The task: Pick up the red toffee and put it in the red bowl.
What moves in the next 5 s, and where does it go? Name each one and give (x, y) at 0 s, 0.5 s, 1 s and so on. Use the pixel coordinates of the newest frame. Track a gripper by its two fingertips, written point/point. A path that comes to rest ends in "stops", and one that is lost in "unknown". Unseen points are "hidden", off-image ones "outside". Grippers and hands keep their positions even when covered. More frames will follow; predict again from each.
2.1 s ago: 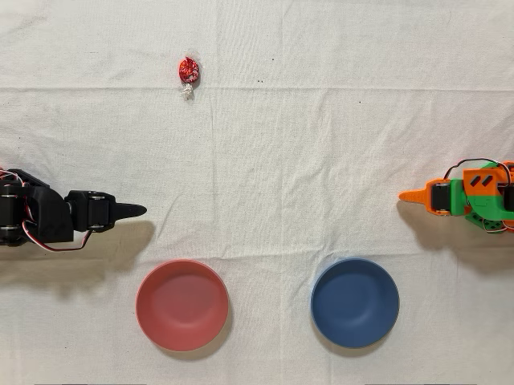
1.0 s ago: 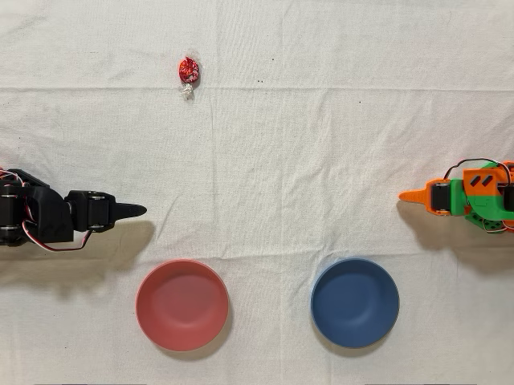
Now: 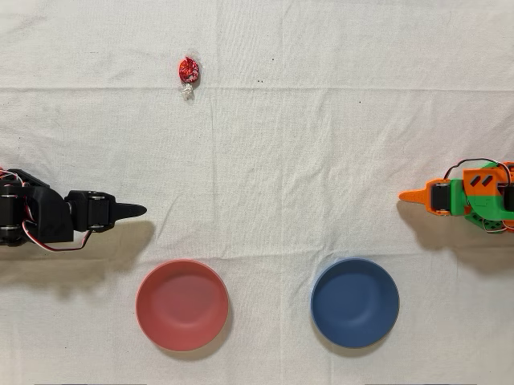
gripper: (144, 209)/(144, 209) (144, 209)/(144, 209) (142, 210)/(142, 210) (154, 197)/(154, 196) (158, 144)/(158, 144) (163, 103)/(163, 103) (168, 94)/(168, 93) (167, 80)/(185, 56) (170, 74)/(188, 49) (178, 72)/(195, 47) (184, 71)/(202, 46)

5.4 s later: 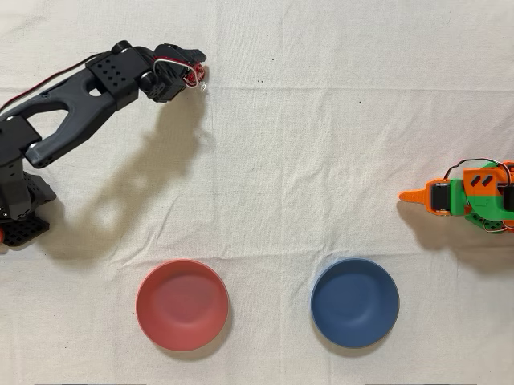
red wrapped toffee: (194, 74) (195, 75) (195, 76) (190, 82) (187, 103) (188, 145) (184, 201) (180, 260) (176, 319) stops
gripper: (187, 83)/(205, 60) (191, 86)/(209, 63) (190, 88)/(201, 72) (189, 90)/(195, 81) (183, 93)/(190, 85) (186, 136)/(194, 128) (187, 208)/(196, 202) (185, 296)/(195, 294) (173, 327)/(183, 327) (173, 323)/(186, 323) (170, 328)/(202, 329)

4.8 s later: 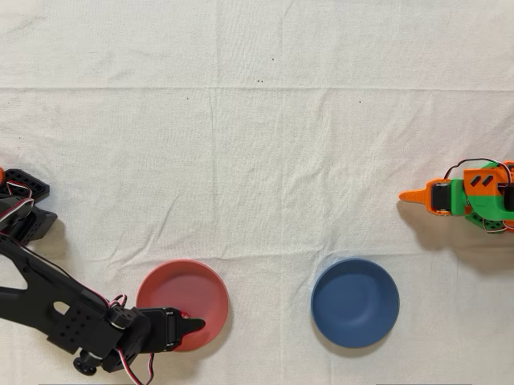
gripper: (173, 324)/(203, 324) (168, 330)/(194, 332) (172, 309)/(172, 309) (169, 252)/(169, 252) (154, 229)/(154, 229) (147, 218)/(147, 218) (143, 212)/(143, 212) stops

